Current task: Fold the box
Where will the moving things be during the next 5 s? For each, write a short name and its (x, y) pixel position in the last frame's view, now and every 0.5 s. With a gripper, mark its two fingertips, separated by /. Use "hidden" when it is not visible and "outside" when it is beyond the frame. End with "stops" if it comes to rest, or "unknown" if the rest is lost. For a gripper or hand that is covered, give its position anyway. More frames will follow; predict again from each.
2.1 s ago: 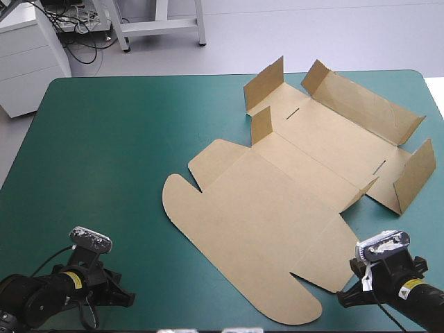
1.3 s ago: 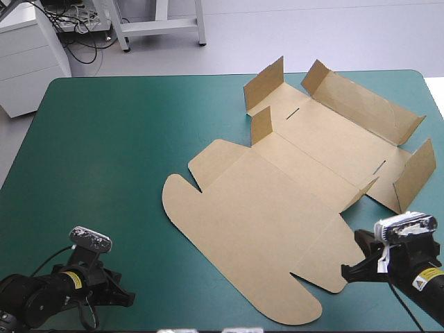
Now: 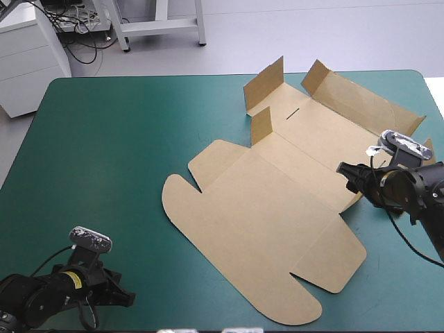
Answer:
brown cardboard box: (300, 189) (300, 189) (300, 189) (302, 188) (307, 185) (312, 182) (306, 177) (294, 172) (285, 176) (281, 185) (278, 196)
right gripper: (352, 189)/(363, 178) (356, 188)/(364, 181) (360, 188)/(366, 184) (364, 182)/(368, 179) (366, 165)/(370, 162) (368, 147)/(372, 145) (356, 129)/(359, 126) (332, 109)/(334, 106) (296, 108)/(297, 105) (281, 119)/(282, 116) (272, 131)/(272, 128)

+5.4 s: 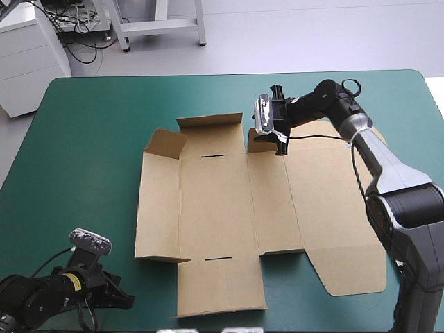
left gripper: (114, 277)/(119, 280) (114, 277)/(119, 280) (114, 277)/(118, 280) (113, 277)/(117, 280) (109, 272)/(112, 275) (107, 239)/(109, 243) (137, 214)/(138, 218) (152, 211)/(152, 217) (152, 212)/(154, 221) (147, 227)/(158, 228) (156, 225)/(164, 224)
right gripper: (264, 141)/(264, 138) (272, 124)/(277, 114) (298, 121)/(304, 108) (330, 137)/(335, 126) (351, 184)/(354, 177) (355, 227)/(357, 222) (367, 242)/(370, 238) (380, 251)/(382, 247) stops

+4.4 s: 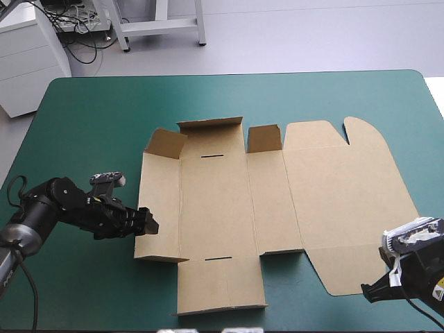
brown cardboard box: (276, 205) (277, 205) (277, 205) (278, 203) (280, 202) (273, 208) (267, 215) (260, 221) (250, 229) stops
left gripper: (145, 228)/(157, 228) (154, 225)/(163, 225) (163, 223)/(169, 222) (165, 202)/(170, 201) (164, 177)/(169, 175) (182, 170)/(187, 169) (200, 164)/(204, 164) (219, 158)/(222, 158) (217, 155)/(221, 154) stops
right gripper: (380, 253)/(383, 248) (380, 253)/(383, 249) (381, 254)/(384, 250) (381, 253)/(384, 249) (381, 253)/(384, 248) (383, 249)/(386, 245) (386, 246)/(389, 242) (388, 243)/(391, 239) (389, 242)/(391, 238) (392, 223)/(395, 219) (374, 185)/(376, 181)

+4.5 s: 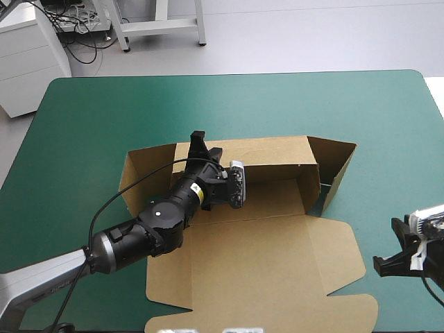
right gripper: (392, 223)/(395, 219) (374, 185)/(376, 180) (355, 147)/(357, 142) (338, 120)/(339, 116) (330, 129)/(331, 124) (325, 138)/(326, 134) (327, 150)/(328, 146) (324, 165)/(324, 160) (315, 178)/(314, 174) (301, 180)/(300, 175) (283, 182)/(281, 178)

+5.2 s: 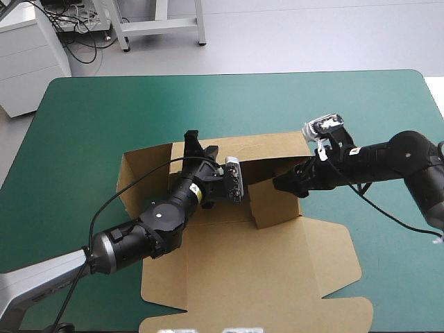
right gripper: (275, 185)/(273, 181) (274, 190)/(273, 186) (273, 195)/(272, 191) (313, 150)/(313, 146) (338, 119)/(340, 115) (330, 123)/(331, 119) (320, 144)/(320, 140) (312, 154)/(312, 149) (308, 165)/(308, 161) (306, 178)/(305, 174) (295, 188)/(293, 184)

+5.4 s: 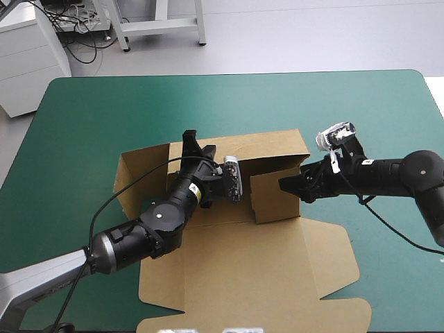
right gripper: (280, 185)/(279, 181) (258, 201)/(257, 197) (261, 183)/(261, 179) (306, 139)/(306, 135) (336, 129)/(336, 125) (359, 130)/(360, 126) (344, 144)/(345, 139) (327, 158)/(327, 154) (313, 168)/(313, 163) (300, 177)/(299, 172) (289, 184)/(287, 180)

